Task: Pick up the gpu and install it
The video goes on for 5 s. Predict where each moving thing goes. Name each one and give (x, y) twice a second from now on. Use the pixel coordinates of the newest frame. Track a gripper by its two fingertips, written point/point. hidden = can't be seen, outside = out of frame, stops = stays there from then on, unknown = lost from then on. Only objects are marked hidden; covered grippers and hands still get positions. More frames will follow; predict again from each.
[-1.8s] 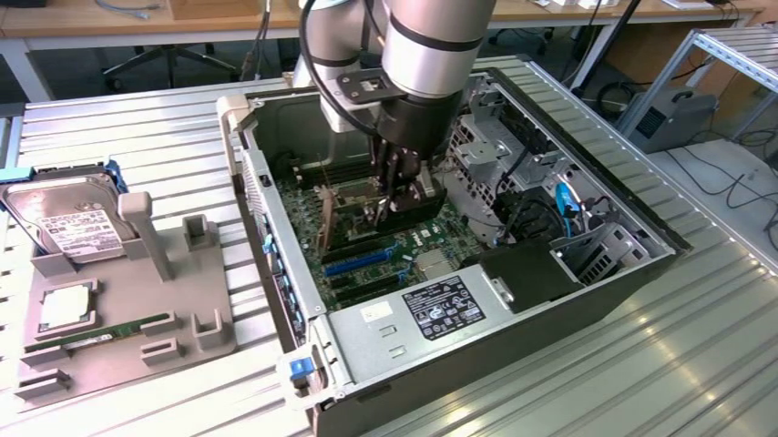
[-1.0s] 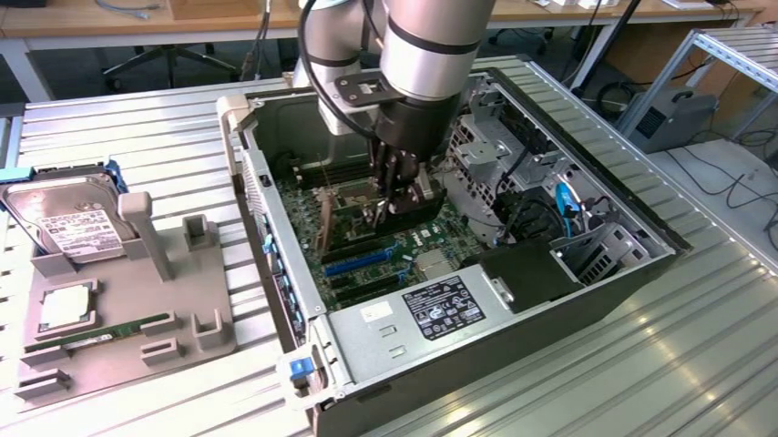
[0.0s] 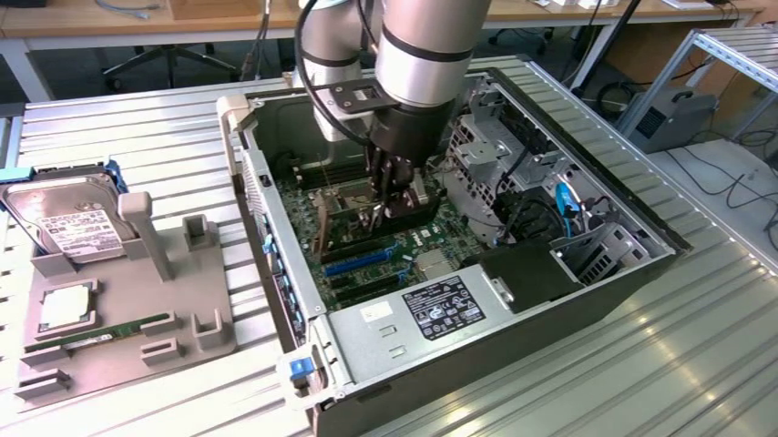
black graphics card: (381, 225) (373, 232) (368, 238) (364, 243) (361, 246) stops
gripper: (380, 209)/(386, 220) (374, 215)/(380, 225) (364, 228)/(370, 239) (362, 231)/(367, 242) (359, 234)/(364, 244) (358, 236)/(363, 246) stops

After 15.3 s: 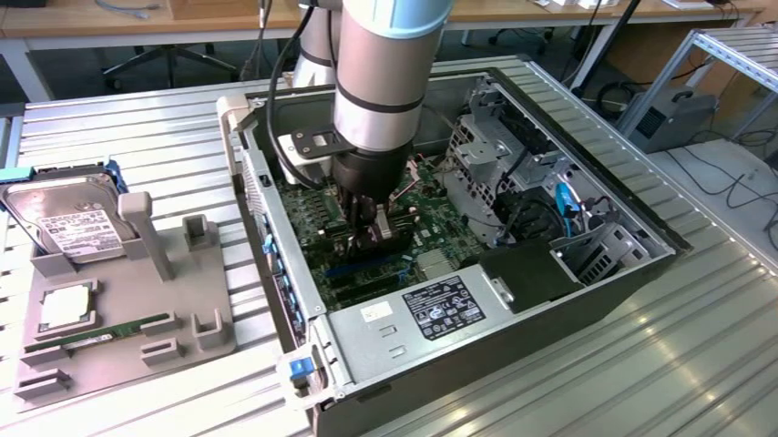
gripper: (353, 240)/(358, 250) (353, 240)/(357, 251) (353, 241)/(357, 251) (353, 241)/(357, 251) (351, 238)/(359, 254) (351, 235)/(360, 254) (352, 226)/(361, 245) (352, 222)/(361, 240) (361, 227)/(363, 231) (370, 227)/(370, 227) (370, 226)/(370, 227)

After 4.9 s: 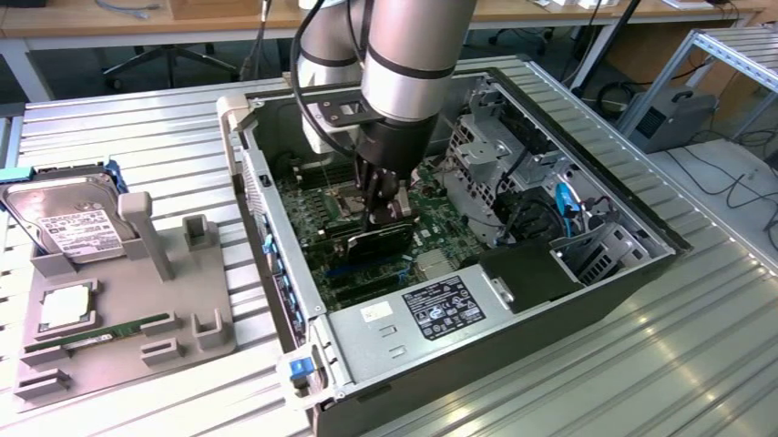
gripper: (370, 226)/(370, 227) (370, 226)/(370, 227) (370, 226)/(370, 227) (362, 229)/(362, 229) (356, 231)/(356, 232) (353, 233)/(353, 234) (350, 235)/(350, 235) (347, 236)/(348, 237) stops

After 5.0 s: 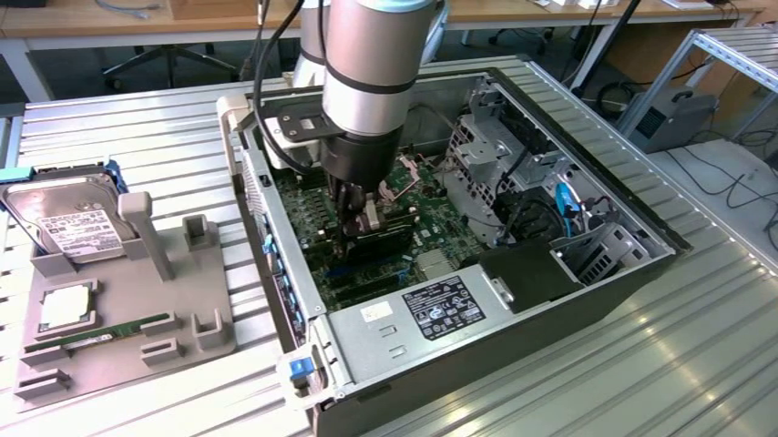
gripper: (343, 239)/(343, 239) (344, 239)/(344, 239) (344, 239)/(345, 239) (345, 239)/(345, 239) (345, 240)/(345, 240) (345, 240)/(345, 240) (347, 235)/(347, 236) (356, 232)/(356, 233) (363, 230)/(364, 231) stops

